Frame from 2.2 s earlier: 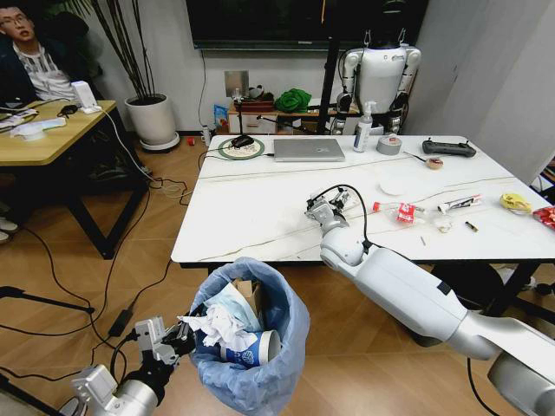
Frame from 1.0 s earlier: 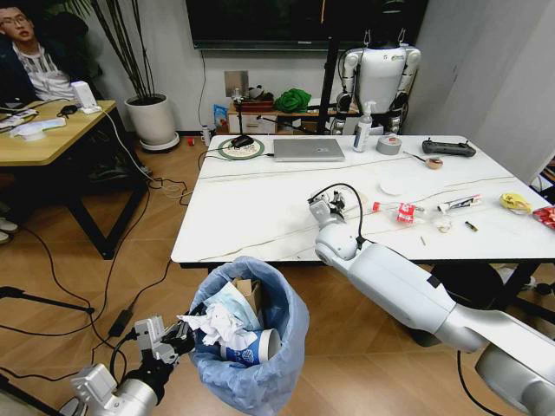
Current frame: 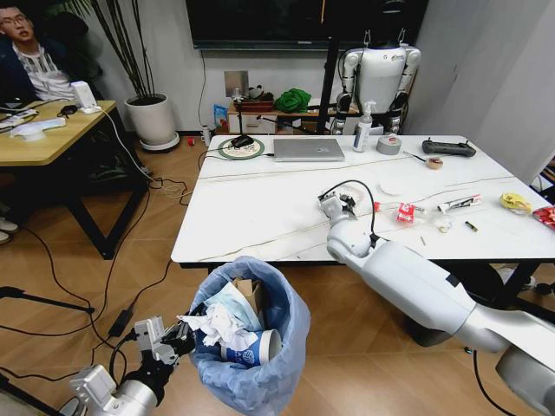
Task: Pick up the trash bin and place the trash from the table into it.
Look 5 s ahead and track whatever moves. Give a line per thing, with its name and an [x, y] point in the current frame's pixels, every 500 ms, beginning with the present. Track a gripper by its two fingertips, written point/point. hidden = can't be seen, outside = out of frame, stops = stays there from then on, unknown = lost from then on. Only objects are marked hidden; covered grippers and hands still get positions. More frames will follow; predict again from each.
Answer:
trash bin with blue liner: [250, 335] [256, 333] [261, 330] [267, 328] [264, 330] [261, 333] [258, 335] [254, 333] [251, 331] [246, 335] [245, 336]
white plastic tissue packet: [343, 198] [334, 189] [324, 180] [314, 171] [307, 180] [299, 190] [292, 199] [293, 237] [289, 242] [257, 234] [239, 252]
robot's left gripper: [201, 307]/[201, 307] [207, 307]/[207, 307] [215, 305]/[215, 305] [220, 298]/[220, 298] [221, 303]/[221, 303] [216, 305]/[216, 305] [210, 304]/[210, 304] [207, 303]/[207, 303] [203, 302]/[204, 302] [201, 308]/[202, 308] [199, 309]/[199, 309]
robot's right gripper: [337, 196]/[337, 196] [338, 185]/[338, 185] [329, 182]/[329, 182] [312, 168]/[312, 168] [299, 140]/[299, 140] [294, 160]/[294, 160] [299, 196]/[299, 196] [299, 235]/[299, 235] [296, 240]/[296, 240] [268, 222]/[268, 222] [244, 246]/[244, 246]

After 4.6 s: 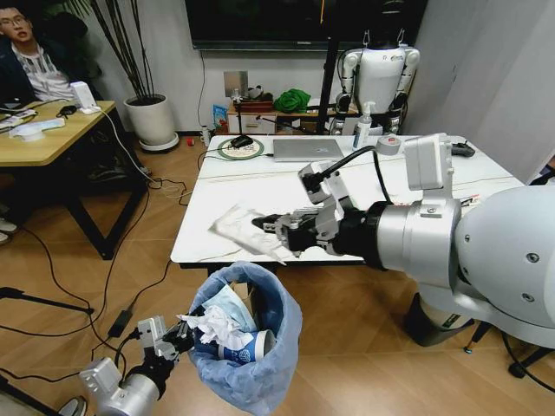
white plastic tissue packet: [249, 232] [237, 257] [253, 258] [266, 258] [258, 258] [250, 265] [253, 274] [250, 293] [247, 307] stops
robot's right gripper: [263, 222]/[263, 222] [246, 249]/[246, 249] [269, 247]/[269, 247] [280, 246]/[280, 246] [269, 248]/[269, 248] [259, 259]/[259, 259] [264, 258]/[264, 258] [269, 257]/[256, 263] [272, 255]/[244, 268] [306, 220]/[270, 230] [385, 179]/[350, 183]

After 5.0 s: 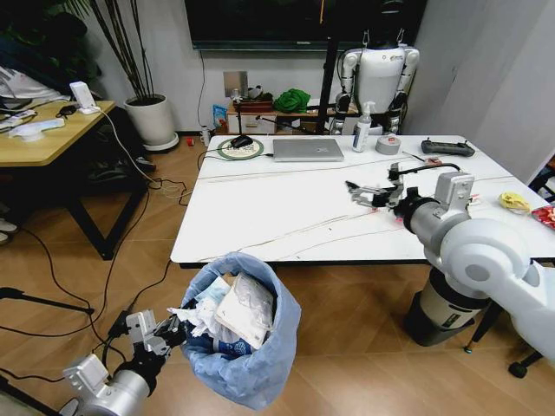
trash bin with blue liner: [242, 330] [236, 328] [231, 326] [228, 325] [230, 324] [230, 324] [231, 325] [232, 325] [236, 327] [244, 330] [247, 333]
white plastic tissue packet: [245, 309] [240, 308] [235, 307] [232, 306] [234, 305] [234, 305] [235, 306] [235, 306] [240, 308] [247, 311] [251, 314]
clear cola bottle with red cap: [413, 214] [413, 214] [413, 214] [413, 214] [413, 214] [413, 214] [412, 213] [412, 213] [406, 203] [379, 170] [328, 136]
robot's left gripper: [192, 303]/[192, 303] [189, 303]/[189, 303] [179, 301]/[180, 301] [178, 301]/[178, 301] [180, 300]/[180, 300] [181, 300]/[181, 300] [181, 300]/[181, 300] [182, 300]/[182, 300] [184, 301]/[184, 301] [197, 303]/[197, 302] [198, 304]/[199, 304]
robot's right gripper: [385, 179]/[350, 183] [430, 181]/[395, 195] [423, 191]/[396, 212] [434, 201]/[413, 226] [446, 201]/[423, 224] [446, 202]/[423, 225] [437, 209]/[424, 221] [432, 217]/[431, 218] [428, 216]/[428, 216] [405, 187]/[404, 187] [352, 156]/[352, 157]

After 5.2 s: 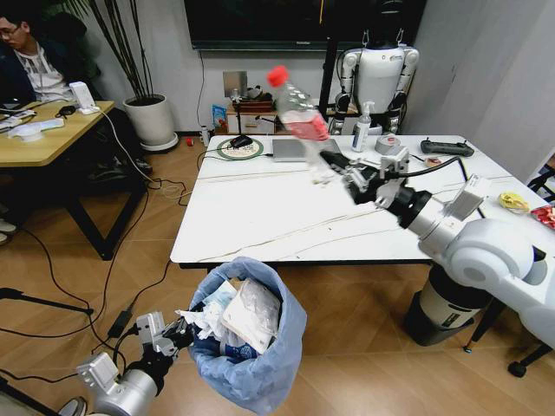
trash bin with blue liner: [248, 335] [244, 335] [242, 332] [242, 330] [240, 328] [241, 328] [240, 326] [239, 325] [238, 323] [236, 330] [232, 335]
white plastic tissue packet: [251, 315] [248, 316] [247, 313] [245, 310] [245, 308] [245, 309] [245, 311] [244, 313] [243, 315] [244, 320] [240, 324]
clear cola bottle with red cap: [304, 126] [227, 135] [194, 170] [181, 202] [198, 225] [218, 241] [217, 254] [217, 268] [217, 281] [220, 287] [215, 291]
robot's left gripper: [200, 306]/[200, 306] [197, 308]/[197, 308] [195, 304]/[195, 304] [194, 301]/[194, 301] [193, 300]/[193, 300] [193, 300]/[193, 300] [192, 299]/[193, 299] [191, 298]/[191, 298] [191, 298]/[191, 298] [190, 307]/[190, 307] [185, 310]/[185, 310]
robot's right gripper: [321, 156]/[321, 156] [261, 171]/[261, 171] [232, 196]/[231, 196] [215, 225]/[215, 226] [227, 243]/[227, 243] [240, 257]/[240, 257] [251, 266]/[251, 266] [249, 264]/[248, 267] [255, 254]/[245, 276] [271, 217]/[254, 246] [333, 177]/[308, 193]

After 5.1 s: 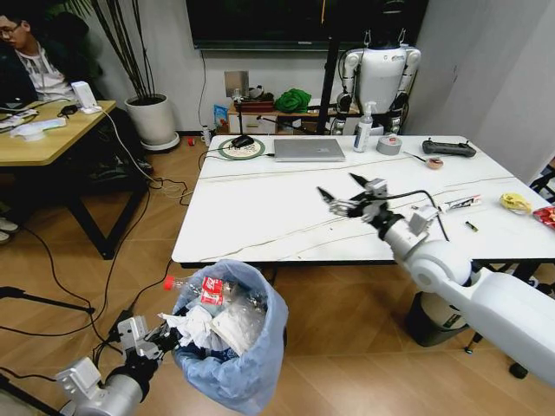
small black battery: [471, 226] [471, 226] [471, 226] [471, 226] [471, 226] [469, 226] [458, 226] [448, 226] [437, 226] [424, 226] [413, 226]
robot's right gripper: [347, 176]/[321, 188] [403, 178]/[374, 189] [430, 193]/[401, 201] [481, 209]/[447, 212] [497, 243]/[460, 245] [487, 253]/[452, 254] [481, 254]/[447, 254] stops

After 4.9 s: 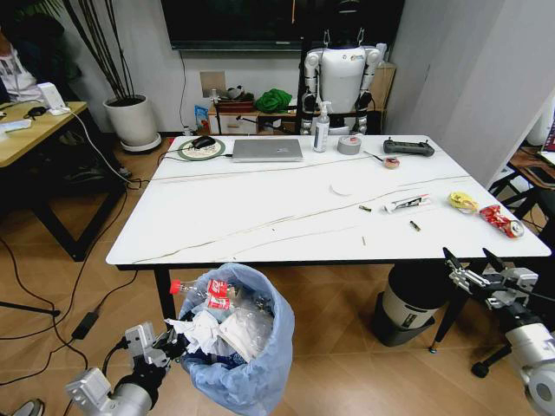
trash bin with blue liner: [238, 338] [237, 339] [235, 339] [232, 340] [222, 341] [219, 343] [222, 344] [225, 344] [227, 342] stops
white plastic tissue packet: [246, 331] [246, 333] [246, 334] [243, 336] [233, 336] [231, 336] [234, 337] [236, 337] stops
clear cola bottle with red cap: [220, 295] [220, 296] [220, 297] [216, 297] [205, 298] [202, 299] [206, 300] [209, 300] [211, 299] stops
small black battery: [415, 226] [402, 226] [389, 226] [380, 226] stops
robot's left gripper: [189, 315]/[189, 315] [190, 317]/[190, 317] [188, 317]/[188, 317] [185, 317]/[185, 317] [170, 320]/[170, 320] [170, 320]/[170, 320] [173, 321]/[173, 321] [177, 321]/[177, 321] [177, 319]/[178, 318] [179, 318]/[179, 318] [182, 319]/[182, 319]
robot's right gripper: [482, 251]/[449, 251] [481, 250]/[448, 251] [479, 250]/[446, 251] [475, 245]/[442, 247] [417, 213]/[390, 219] [413, 226]/[388, 229] [400, 227]/[375, 231] [394, 221]/[370, 225] [394, 228]/[370, 232] [389, 230]/[376, 233] [385, 237]/[384, 237]

